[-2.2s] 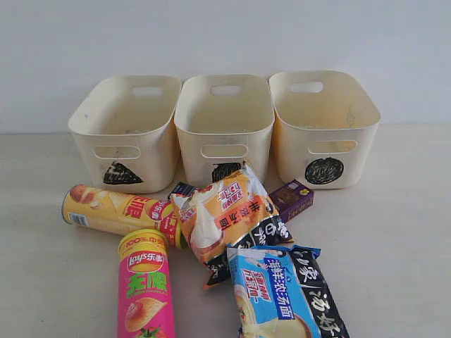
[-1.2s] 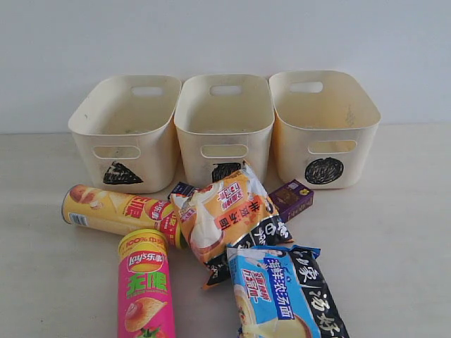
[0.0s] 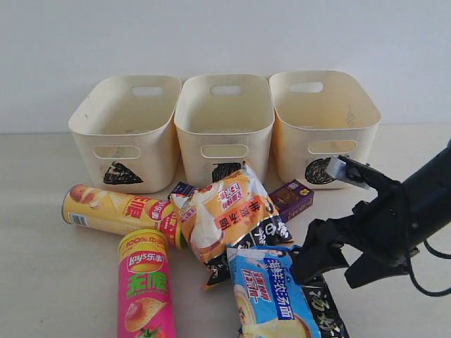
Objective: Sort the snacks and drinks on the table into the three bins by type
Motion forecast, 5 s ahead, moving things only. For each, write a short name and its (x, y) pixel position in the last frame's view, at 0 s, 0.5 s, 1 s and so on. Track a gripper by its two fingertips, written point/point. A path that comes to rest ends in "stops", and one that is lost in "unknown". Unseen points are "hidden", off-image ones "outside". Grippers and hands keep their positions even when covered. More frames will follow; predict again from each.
blue noodle packet: (285, 299) (285, 299) (285, 299) (272, 303) (278, 300) (309, 251) (322, 139) (320, 70) (321, 79) (320, 115) (319, 131)
robot's right gripper: (292, 282)/(345, 286) (299, 261)/(347, 268) (290, 286)/(336, 299) (268, 307)/(300, 317) (289, 311)/(302, 312) (319, 260)/(329, 262) (335, 126)/(345, 130) (331, 53)/(343, 58) (334, 78)/(345, 81) (319, 74)/(360, 83) (370, 52)/(370, 52)

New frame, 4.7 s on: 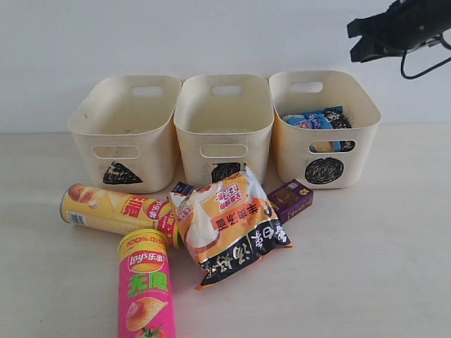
orange noodle packet: (228, 225) (228, 225) (228, 225) (228, 225) (228, 225) (228, 225) (228, 226) (231, 225) (229, 186) (295, 76) (314, 71)
pink chip can: (146, 292) (146, 292) (146, 292) (146, 292) (146, 292) (146, 292) (144, 293) (152, 292) (173, 289) (180, 289) (176, 289)
robot's right gripper: (349, 58)/(357, 59) (376, 66)/(376, 65) (338, 128)/(338, 128) (280, 186)/(290, 186) (257, 196)/(289, 186) (245, 209)/(276, 191) (225, 228)/(254, 206) (229, 224)/(249, 211) (239, 177)/(256, 168) (307, 63)/(327, 63) (324, 66)/(343, 65)

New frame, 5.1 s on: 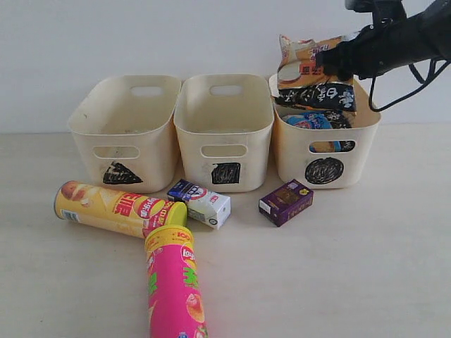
orange noodle packet: (315, 76) (319, 109) (321, 123) stops
purple drink carton: (286, 203) (286, 203) (286, 203) (286, 203) (286, 203) (286, 203) (286, 203) (286, 203) (284, 202) (285, 203) (282, 194)
robot's right gripper: (324, 69)/(342, 68) (313, 68)/(353, 66) (319, 50)/(350, 44) (319, 112)/(319, 112) (276, 186)/(274, 183) (296, 241)/(266, 203) (291, 237)/(262, 200) (289, 236)/(262, 203) (289, 232)/(261, 198) (287, 227)/(263, 198) (288, 212)/(270, 191)

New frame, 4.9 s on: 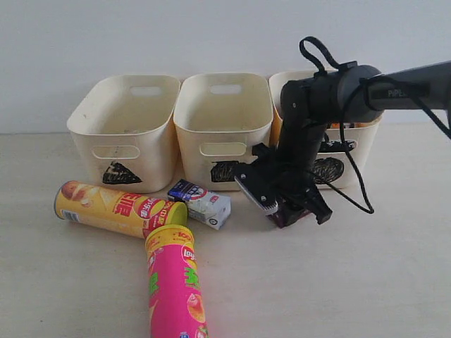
purple drink carton: (288, 205) (257, 149) (244, 120) (245, 108) (246, 96) (231, 148) (227, 162) (227, 162) hidden hidden hidden
robot's right gripper: (287, 223)/(269, 203) (245, 184)/(234, 156) (204, 67)/(226, 50) (223, 67)/(247, 54) (226, 79)/(249, 67) (222, 80)/(255, 63) (208, 78)/(231, 65) (210, 137)/(210, 136) (185, 208)/(200, 174) (192, 216)/(206, 181) (194, 218)/(209, 184)

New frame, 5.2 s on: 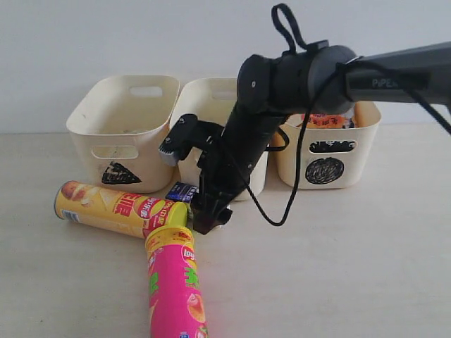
blue and white milk carton: (199, 204) (197, 204) (199, 208) (197, 166) (205, 105) (219, 90) (210, 111) (201, 127) (199, 131) stops
robot's right gripper: (196, 230)/(212, 197) (204, 228)/(221, 195) (207, 226)/(218, 203) (216, 195)/(229, 171) (215, 111)/(234, 91) (220, 110)/(239, 93) (209, 111)/(239, 86) (235, 115)/(237, 113) (294, 117)/(294, 117) outside outside

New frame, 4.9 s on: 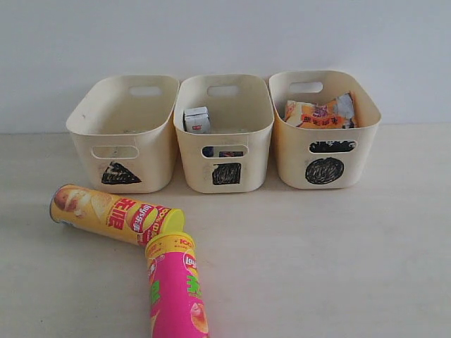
pink chip can: (177, 296) (177, 296) (177, 296) (177, 296) (177, 296) (177, 296) (177, 296) (177, 296) (157, 301) (119, 228) (75, 137)
robot's left gripper: outside outside outside outside (18, 168)/(21, 169) (94, 231)/(98, 232) (111, 272)/(173, 281) (137, 275)/(199, 282) (141, 294)/(195, 301) (124, 288)/(166, 310) (63, 160)/(103, 179)

